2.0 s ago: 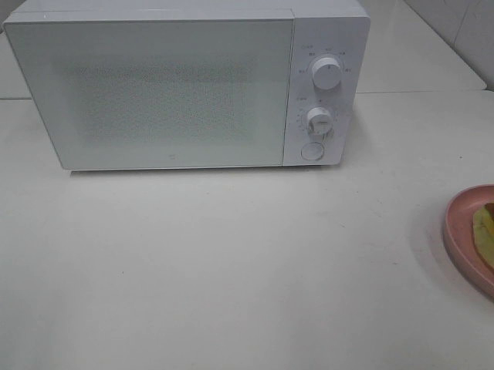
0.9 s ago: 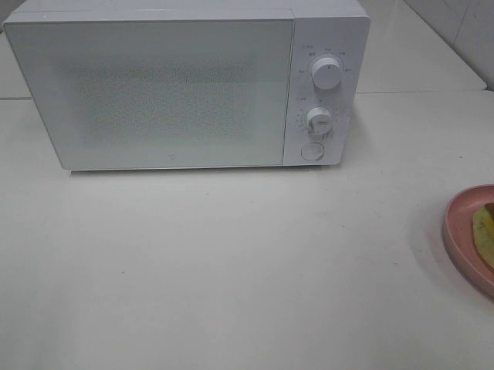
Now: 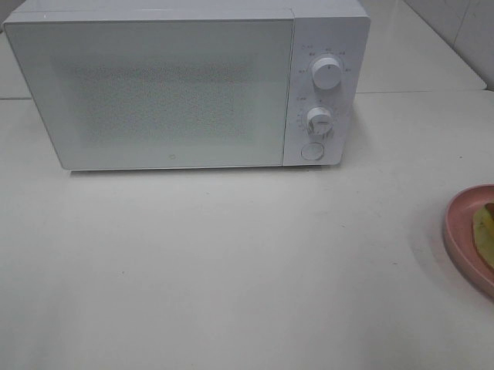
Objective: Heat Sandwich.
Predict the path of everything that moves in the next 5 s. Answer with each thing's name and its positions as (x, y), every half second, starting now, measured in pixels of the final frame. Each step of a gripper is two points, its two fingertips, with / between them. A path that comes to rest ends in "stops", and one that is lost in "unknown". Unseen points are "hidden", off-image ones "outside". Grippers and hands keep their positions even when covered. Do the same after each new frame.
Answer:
black robot gripper: outside outside (455, 109)/(461, 101) (404, 133)/(409, 123) (372, 165)/(377, 157) (347, 189)/(352, 181) (352, 177)/(358, 168) (370, 168)/(374, 173) (369, 185)/(370, 191) (349, 191)/(350, 198) (334, 174)/(335, 180)

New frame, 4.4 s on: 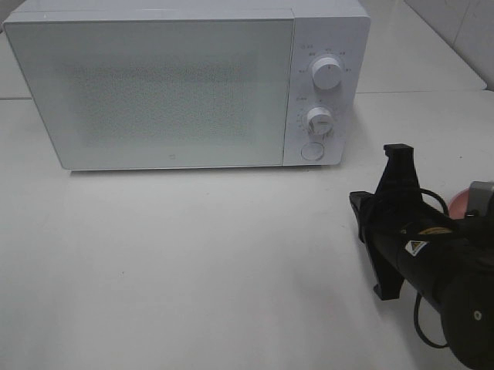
white microwave door: (160, 92) (160, 92) (160, 92) (160, 92) (160, 92) (160, 92) (160, 94) (131, 143) (97, 164) (79, 176) (79, 176)
black robot gripper: (352, 195)/(354, 202) (337, 177)/(338, 184) (322, 160)/(323, 166) (311, 151)/(312, 157) (308, 149)/(308, 155) (307, 147)/(308, 153) (307, 147)/(308, 153) (306, 147)/(307, 153) (306, 147)/(307, 153) (307, 148)/(308, 154) (320, 156)/(321, 163)

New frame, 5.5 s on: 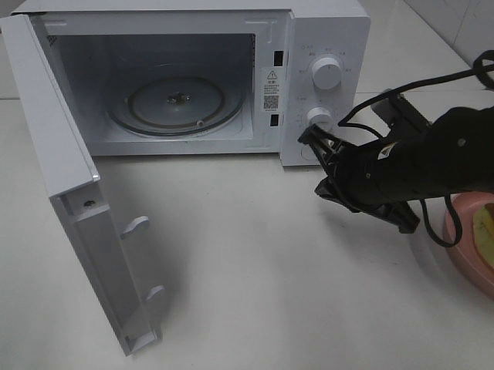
pink plate with sandwich: (490, 240) (490, 240) (490, 240) (490, 240) (490, 240) (490, 240) (490, 240) (490, 240) (491, 240) (491, 235) (492, 223)
black robot gripper: (317, 188)/(320, 193) (355, 225)/(360, 229) (392, 253)/(399, 256) (419, 263)/(428, 262) (424, 263)/(446, 255) (418, 267)/(461, 253) (416, 269)/(470, 252) (441, 264)/(462, 254) (454, 264)/(461, 257) (459, 267)/(465, 258) (462, 261)/(469, 253)

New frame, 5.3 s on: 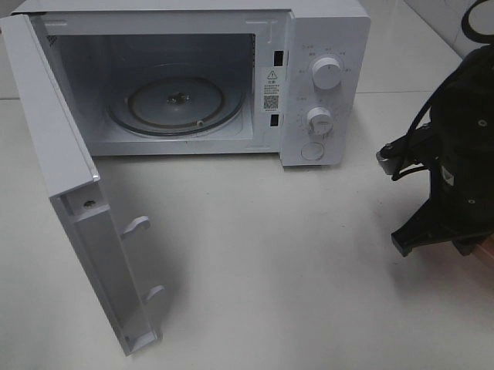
pink plate with sandwich: (492, 213) (491, 208) (477, 224) (431, 225) (388, 221) (346, 217) (318, 216) (302, 215) (290, 205) (260, 202) (223, 183)
black robot gripper: (464, 255)/(470, 247) (460, 265)/(466, 254) (454, 262)/(458, 248) (423, 251)/(428, 233) (397, 231)/(397, 210) (372, 210)/(367, 188) (351, 204)/(345, 180) (337, 203)/(331, 180) (329, 190)/(324, 168) (296, 186)/(291, 165) (256, 164)/(251, 144)

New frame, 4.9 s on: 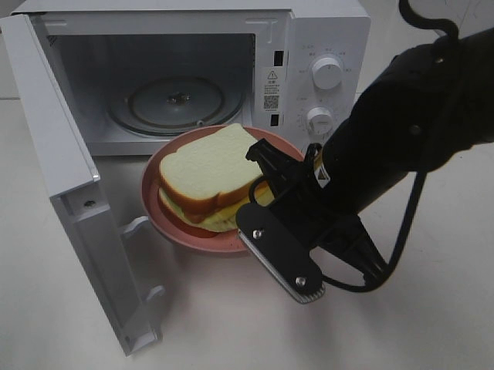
pink plate with sandwich: (227, 188) (206, 161) (180, 155) (171, 137) (162, 120) (159, 105) (161, 99) (168, 102) stops
black robot gripper: (259, 171)/(253, 151) (245, 136)/(240, 117) (214, 128)/(209, 110) (202, 110)/(197, 92) (190, 92)/(185, 75) (183, 77)/(178, 60) (179, 75)/(175, 59) (184, 79)/(180, 62) (189, 90)/(185, 62) (190, 103)/(189, 60) (193, 105)/(193, 57)

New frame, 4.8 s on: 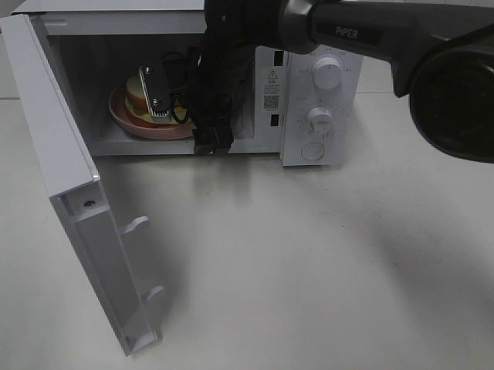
black robot gripper: (190, 103)/(190, 56) (198, 108)/(198, 58) (212, 131)/(215, 52) (234, 166)/(243, 55) (259, 189)/(282, 66) (288, 210)/(320, 89) outside outside outside outside outside

